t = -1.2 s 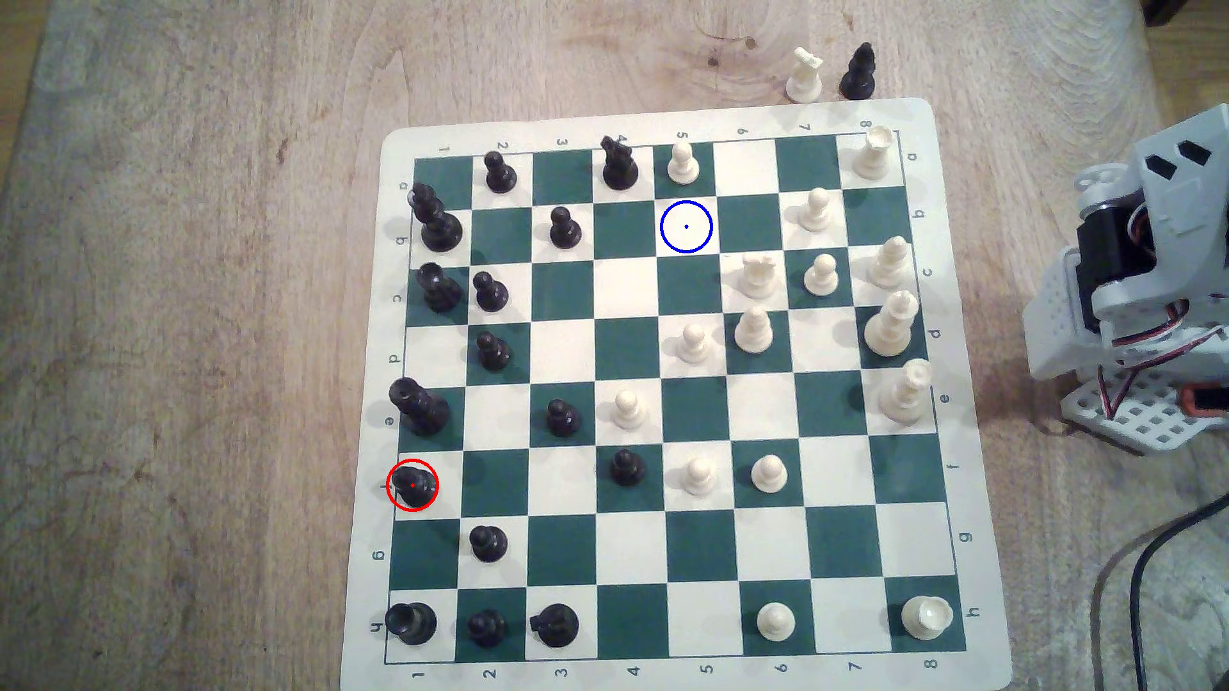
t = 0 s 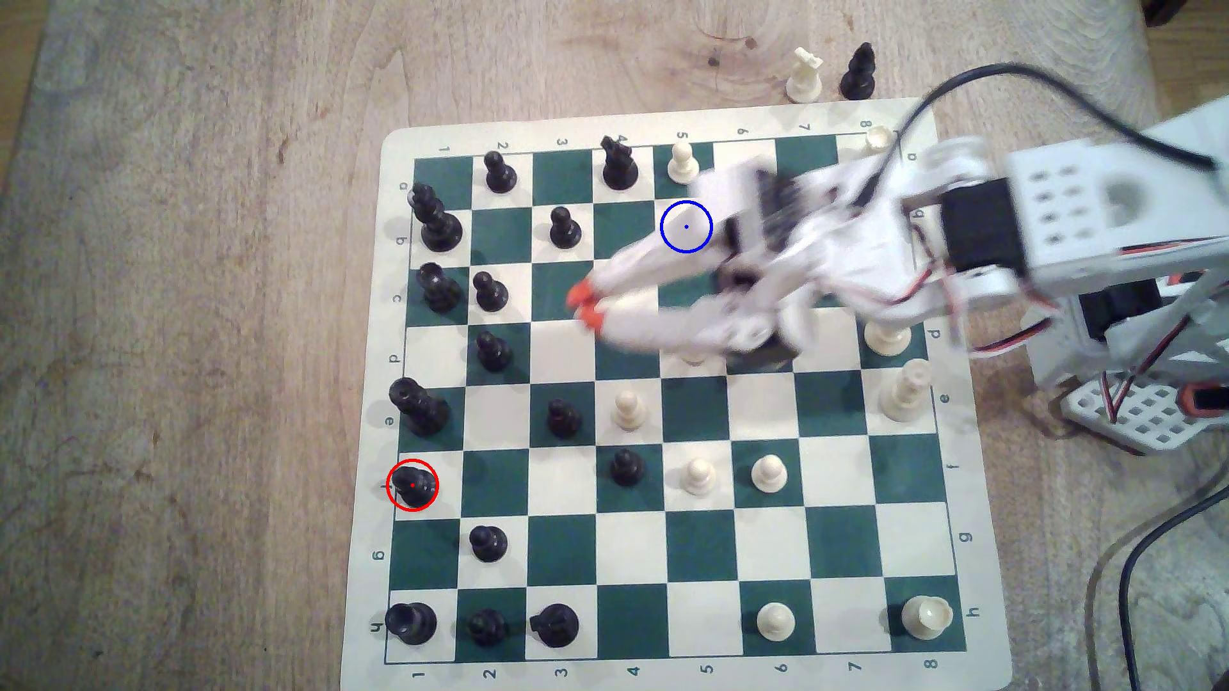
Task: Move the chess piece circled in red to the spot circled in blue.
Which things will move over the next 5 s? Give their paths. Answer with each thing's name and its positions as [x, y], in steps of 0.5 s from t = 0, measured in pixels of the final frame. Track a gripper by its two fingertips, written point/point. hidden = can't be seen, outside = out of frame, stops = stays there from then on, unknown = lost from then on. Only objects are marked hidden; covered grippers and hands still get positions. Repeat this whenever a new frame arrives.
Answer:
black chess bishop: [415, 484] [415, 484] [415, 484] [415, 484] [415, 484] [413, 482] [411, 480] [409, 478] [452, 424] [559, 316] [652, 237]
gripper: [573, 313]/[573, 313] [513, 387]/[518, 410] [472, 447]/[479, 484] [436, 469]/[442, 505] [431, 473]/[437, 508] [402, 472]/[406, 500] [412, 475]/[414, 489] [413, 486]/[415, 499] [432, 436]/[435, 450] [550, 307]/[551, 321] [642, 223]/[641, 237]

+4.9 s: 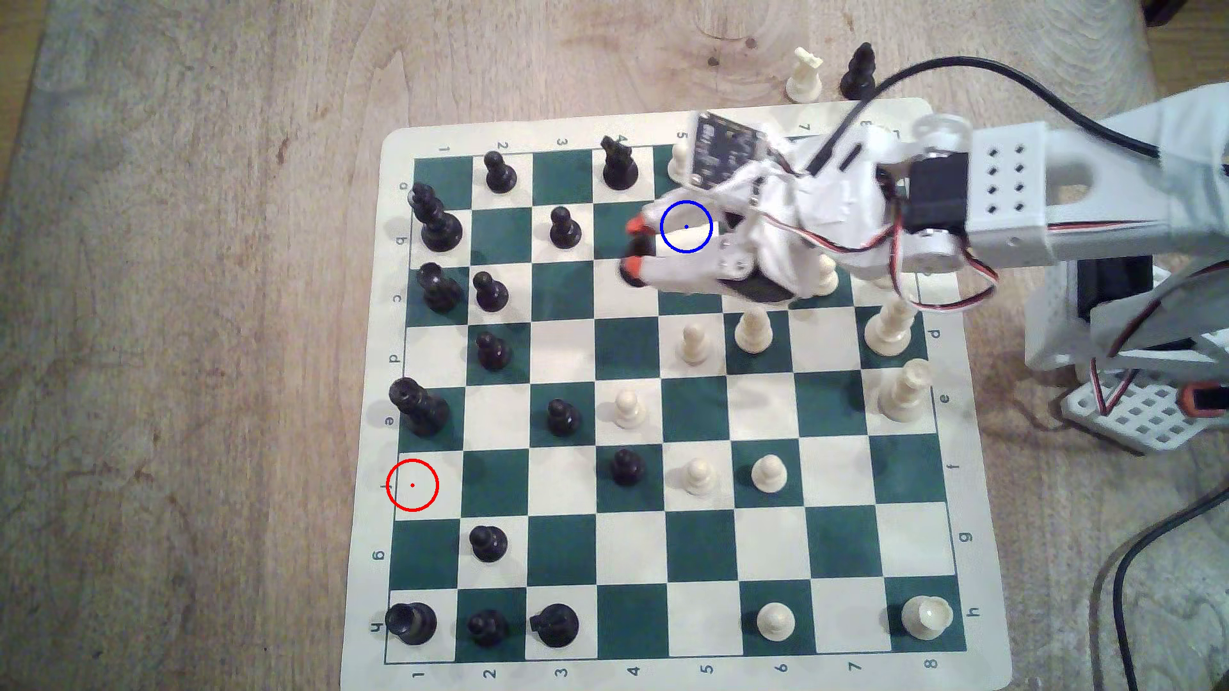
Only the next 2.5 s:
black chess bishop: [638, 251] [686, 212] stops
gripper: [623, 244]/[623, 257] [671, 181]/[668, 193] [680, 204]/[678, 216] [678, 201]/[675, 213] [675, 202]/[673, 213] [676, 200]/[669, 234]

